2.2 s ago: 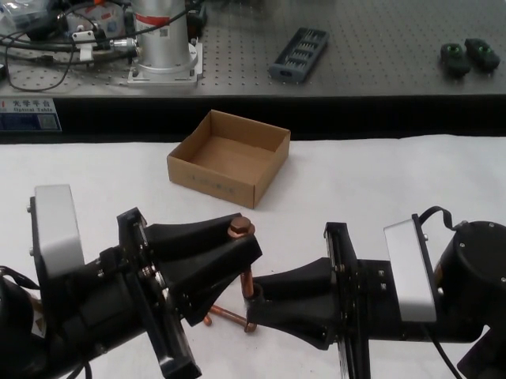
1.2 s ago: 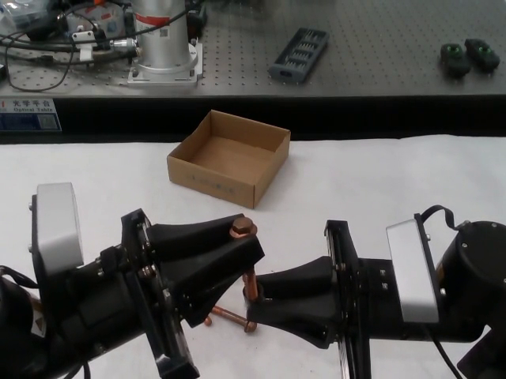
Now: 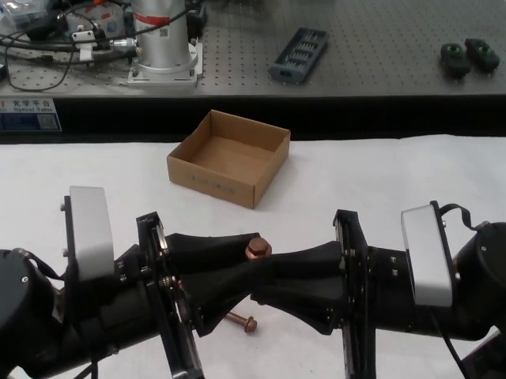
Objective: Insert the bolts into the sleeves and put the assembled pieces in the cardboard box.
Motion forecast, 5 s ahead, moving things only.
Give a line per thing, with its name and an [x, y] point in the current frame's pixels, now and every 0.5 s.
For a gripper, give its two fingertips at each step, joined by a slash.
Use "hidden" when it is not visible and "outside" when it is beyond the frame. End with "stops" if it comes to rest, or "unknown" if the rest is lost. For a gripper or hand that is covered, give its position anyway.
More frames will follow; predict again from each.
copper flange bolt: [260, 271] [260, 277] [269, 271] [290, 213] [296, 105] [285, 101] [271, 125] [258, 147] [250, 156] [241, 162] [238, 164]
black cylindrical sleeve: [260, 280] [260, 278] [269, 267] [290, 204] [294, 89] [283, 87] [269, 115] [256, 140] [249, 151] [237, 159] [234, 161]
robot's left gripper: [262, 265]/[269, 281] [261, 262]/[275, 297] [213, 227]/[234, 258] [162, 211]/[163, 212] [154, 211]/[155, 211] [122, 276]/[123, 276] [98, 272]/[99, 272] [98, 271]/[98, 271] [98, 271]/[98, 271] [95, 272]/[95, 272] [92, 275]/[93, 275]
robot's right gripper: [259, 277]/[260, 266] [260, 274]/[261, 263] [270, 263]/[272, 254] [293, 194]/[299, 190] [301, 61]/[309, 61] [283, 56]/[291, 57] [258, 105]/[265, 106] [261, 132]/[268, 132] [247, 139]/[265, 140] [224, 125]/[247, 129] [231, 117]/[235, 116]

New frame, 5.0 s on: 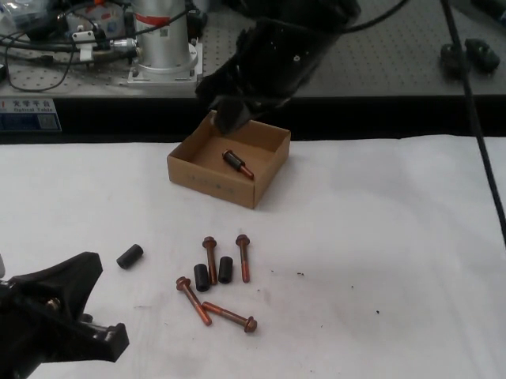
black cylindrical sleeve: [81, 329] [81, 329] [81, 329] [81, 329] [81, 329] [81, 329] [81, 329] [83, 329] [89, 320] [97, 308] [95, 300]
robot's left gripper: [92, 275]/[93, 275] [83, 292]/[84, 292] [77, 275]/[78, 275] [56, 256]/[77, 266] [51, 291]/[73, 298] [64, 312]/[86, 316] [67, 322]/[88, 326] [69, 344]/[89, 347] [83, 341]/[96, 343] [96, 315]/[109, 314] [105, 322]/[117, 324]
robot's right gripper: [231, 117]/[235, 116] [229, 133]/[234, 131] [278, 277]/[282, 274] [291, 321]/[295, 318] [295, 312]/[298, 309] [299, 311]/[302, 307] [306, 310]/[310, 307] [308, 309]/[311, 306] [314, 302]/[318, 299] [315, 301]/[319, 298] [301, 269]/[306, 267]

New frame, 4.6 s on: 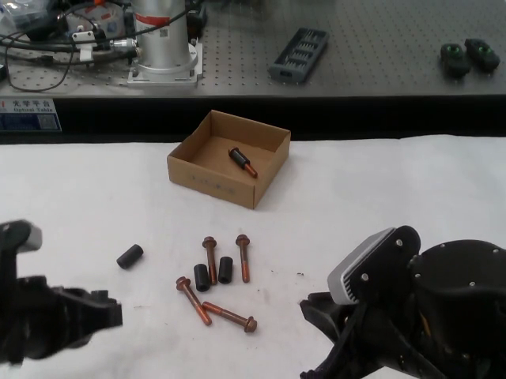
black cylindrical sleeve: [98, 306] [94, 298] [77, 288] [20, 273] [14, 273] [14, 274] [14, 274] [14, 274] [14, 274] [17, 281] [47, 278]
black cylindrical sleeve: [225, 270] [225, 270] [225, 270] [225, 270] [226, 270] [227, 268] [228, 266] [235, 265] [227, 265] [213, 263] [253, 279]
copper flange bolt: [244, 257] [244, 257] [244, 257] [244, 257] [245, 257] [249, 257] [252, 257] [255, 257] [255, 257] hidden hidden
robot's left gripper: [97, 322]/[109, 321] [97, 313]/[110, 315] [70, 304]/[85, 306] [13, 292]/[30, 292] [10, 294]/[27, 294] [10, 294]/[27, 294] [10, 294]/[27, 294] [10, 294]/[27, 294] [10, 294]/[27, 294] [12, 301]/[29, 301] [57, 290]/[71, 296]
robot's right gripper: [315, 301]/[319, 298] [289, 250]/[293, 248] [242, 234]/[246, 234] [239, 248]/[243, 248] [221, 245]/[239, 244] [227, 268]/[241, 267] [225, 253]/[245, 252] [234, 258]/[242, 257] [223, 257]/[231, 255] [222, 241]/[231, 236] [275, 294]/[283, 286]

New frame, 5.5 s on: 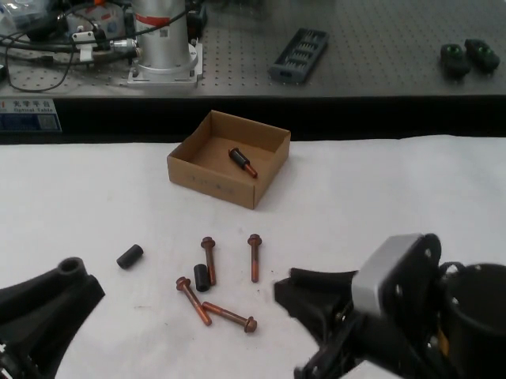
black cylindrical sleeve: [76, 274] [41, 266] [35, 266] [35, 266] [35, 266] [35, 266] [35, 266] [36, 267] [42, 269] [73, 272] [120, 269]
black cylindrical sleeve: [292, 295] [296, 240] [300, 260] [306, 278] [307, 280] [307, 280] [307, 280] [307, 280] [307, 280] hidden [307, 280]
copper flange bolt: [255, 257] [255, 257] [255, 257] [255, 257] [255, 257] [255, 257] [256, 256] [247, 245] [245, 236] [273, 240] [277, 229]
robot's left gripper: [73, 285]/[85, 294] [35, 282]/[51, 285] [36, 283]/[51, 286] [36, 283]/[51, 286] [36, 283]/[51, 286] [36, 283]/[51, 286] [36, 283]/[51, 286] [36, 283]/[51, 286] [37, 285]/[52, 288] [69, 284]/[83, 293] [130, 284]/[140, 295]
robot's right gripper: [293, 280]/[302, 275] [280, 219]/[289, 217] [294, 253]/[302, 251] [292, 258]/[314, 255] [259, 248]/[279, 247] [254, 251]/[270, 251] [257, 249]/[262, 249] [241, 240]/[246, 239] [257, 222]/[262, 220] [275, 228]/[279, 224] [278, 219]/[281, 213]

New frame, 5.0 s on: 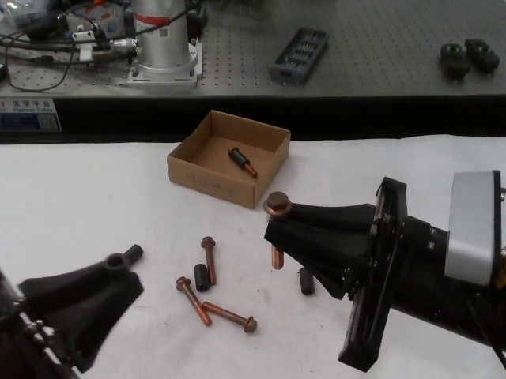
black cylindrical sleeve: [120, 269] [188, 304] [219, 331] [225, 338] [228, 343] [231, 348] [232, 349] [232, 349] [227, 344] [221, 344] [225, 355]
copper flange bolt: [277, 229] [260, 234] [245, 261] [231, 283] [224, 296] [219, 306] [217, 309] [217, 306] stops
robot's left gripper: [130, 284]/[140, 295] [196, 315]/[204, 328] [222, 344]/[228, 360] [226, 350]/[232, 366] [233, 360]/[238, 377] [235, 364]/outside [235, 359]/[240, 377] [235, 359]/[240, 376] [230, 348]/[236, 365] [225, 353]/[231, 370] [228, 362]/outside
robot's right gripper: [278, 219]/[281, 213] [263, 220]/[266, 214] [243, 257]/[244, 251] [232, 272]/[233, 265] [217, 292]/[218, 284] [216, 294]/[217, 287] [215, 298]/[216, 290] [215, 295]/[216, 287] [216, 292]/[216, 284] stops

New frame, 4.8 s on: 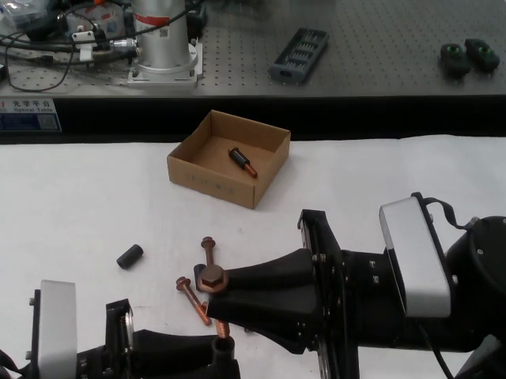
black cylindrical sleeve: [224, 352] [224, 355] [223, 354] [223, 352] [222, 351] [223, 353] [222, 355] [219, 352] [214, 341] [197, 318] [180, 296]
copper flange bolt: [218, 302] [217, 302] [216, 300] [217, 299] [217, 307] [216, 311] [214, 317] [213, 321] [213, 324] [197, 310] [181, 296]
robot's left gripper: [227, 359]/[232, 377] [228, 362]/outside [227, 361]/outside [227, 360]/[232, 377] [227, 358]/[231, 376] [227, 361]/[232, 377] [228, 364]/outside [221, 352]/[227, 369] [219, 350]/[224, 365] [218, 343]/[223, 360] [198, 314]/[207, 324]
robot's right gripper: [216, 290]/[217, 281] [215, 292]/[216, 284] [214, 291]/[215, 283] [216, 287]/[216, 278] [215, 292]/[216, 284] [213, 302]/[214, 295] [212, 312]/[213, 305] [212, 320]/[213, 313] [212, 318]/[212, 311] [208, 347]/[218, 282] [213, 354]/[214, 288]

